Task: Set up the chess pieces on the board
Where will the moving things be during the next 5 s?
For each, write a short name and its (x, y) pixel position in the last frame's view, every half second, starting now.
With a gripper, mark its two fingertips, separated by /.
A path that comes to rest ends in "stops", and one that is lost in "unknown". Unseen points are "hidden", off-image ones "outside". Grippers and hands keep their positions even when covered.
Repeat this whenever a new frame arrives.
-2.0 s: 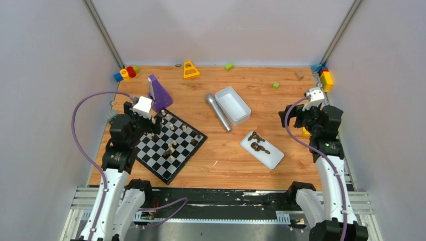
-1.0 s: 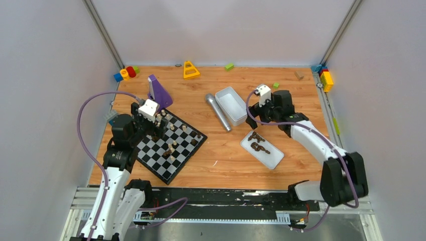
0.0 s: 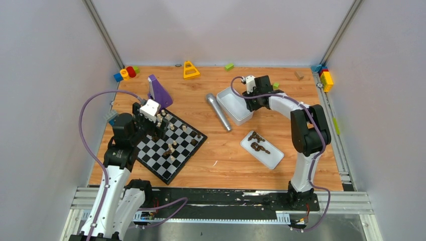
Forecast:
white rectangular bin: (235, 106) (261, 106) (271, 107) stops
flat white tray with dark pieces: (262, 150) (262, 150) (262, 150) (264, 150) (270, 151) (278, 153) (282, 154) stops
silver microphone: (218, 112) (218, 112) (218, 112) (218, 112) (218, 112) (218, 112) (217, 110) (215, 105) (220, 96) (228, 91) (235, 88)
robot's left gripper: (150, 111)/(168, 121) (152, 112)/(169, 122) (153, 113)/(170, 123) (153, 113)/(170, 124) (154, 113)/(171, 124) (154, 114)/(171, 124) (154, 114)/(171, 124) (150, 114)/(168, 124) (127, 121)/(146, 127) (113, 141)/(131, 140) (121, 151)/(135, 150)
robot's right gripper: (249, 107)/(253, 105) (278, 113)/(279, 112) (274, 109)/(288, 104) (241, 132)/(249, 122) (241, 142)/(245, 135) (259, 142)/(266, 134) (226, 122)/(235, 112) (219, 113)/(223, 109) (214, 106)/(225, 96) (220, 111)/(231, 100) (224, 119)/(235, 108)

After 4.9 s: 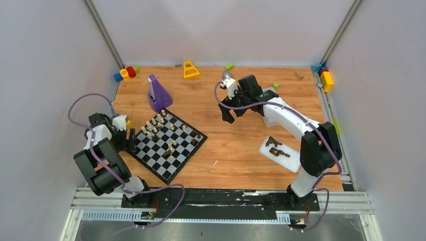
silver microphone: (234, 89) (240, 87) (246, 85) stops
black and white chessboard: (166, 146) (169, 145) (188, 144) (209, 147) stops
light wooden chess piece: (184, 128) (188, 129) (209, 138) (231, 151) (233, 152) (233, 152) hidden hidden hidden hidden (198, 120)
light wooden chess piece: (170, 146) (172, 146) (186, 148) (207, 151) stops
dark brown chess piece: (155, 138) (158, 138) (179, 134) (207, 133) stops
dark brown chess piece: (156, 131) (160, 130) (183, 127) (214, 130) stops
robot's left gripper: (119, 151)/(135, 150) (128, 147)/(136, 147) (151, 129)/(158, 132) (186, 118)/(193, 122) (174, 113)/(186, 123) (171, 120)/(183, 131) (169, 117)/(181, 129) (143, 110)/(160, 116) stops
robot's right gripper: (223, 119)/(234, 108) (227, 123)/(238, 111) (235, 125)/(247, 113) (243, 125)/(256, 113) (237, 144)/(245, 131) (231, 155)/(236, 145) (230, 150)/(231, 149) (209, 118)/(210, 116) (197, 118)/(198, 116) (198, 121)/(198, 119) (196, 122)/(201, 113)

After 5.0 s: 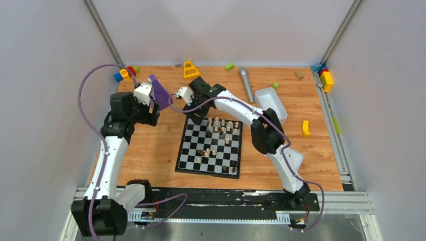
robot's left gripper: (142, 108)/(159, 114) (172, 114)/(183, 126) (207, 139)/(210, 152) (211, 141)/(213, 152) (209, 144)/(211, 151) (208, 148)/(209, 150) (195, 127)/(196, 128) (190, 120)/(191, 121) (191, 118)/(192, 119) stops
robot's right gripper: (196, 122)/(201, 112) (222, 105)/(230, 94) (253, 132)/(261, 124) stops

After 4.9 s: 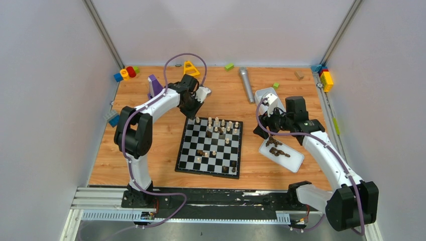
robot's left gripper: (192, 118)/(193, 119) (197, 113)/(198, 114) (206, 114)/(207, 115) (205, 117)/(206, 118) (205, 119)/(206, 120) (204, 119)/(207, 122) (200, 107)/(207, 115) (202, 128)/(206, 137) (210, 131)/(213, 138) stops

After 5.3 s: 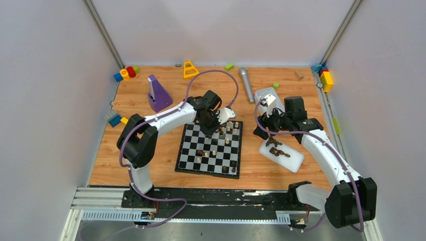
dark brown chess piece: (208, 134) hidden hidden hidden hidden (197, 166) stops
robot's left gripper: (212, 134)/(212, 135) (209, 143)/(209, 144) (188, 160)/(188, 160) (192, 163)/(192, 164) (198, 165)/(198, 166) (198, 163)/(198, 167) (199, 149)/(200, 160) (209, 141)/(210, 152) (208, 127)/(211, 137) (205, 128)/(209, 136) (208, 130)/(210, 134)

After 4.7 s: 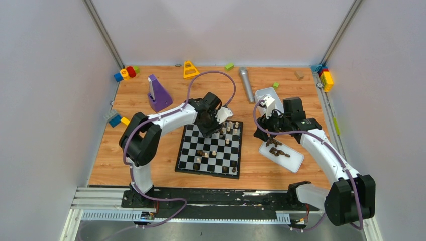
dark brown chess piece: (216, 130) (216, 130) hidden hidden hidden hidden hidden (226, 162) stops
robot's left gripper: (206, 129)/(210, 137) (209, 133)/(209, 133) (209, 143)/(209, 143) (209, 162)/(209, 162) (220, 160)/(220, 160) (227, 162)/(227, 162) (227, 164)/(227, 164) (227, 161)/(227, 165) (227, 148)/(226, 158) (198, 138)/(200, 148) (198, 142)/(199, 150)

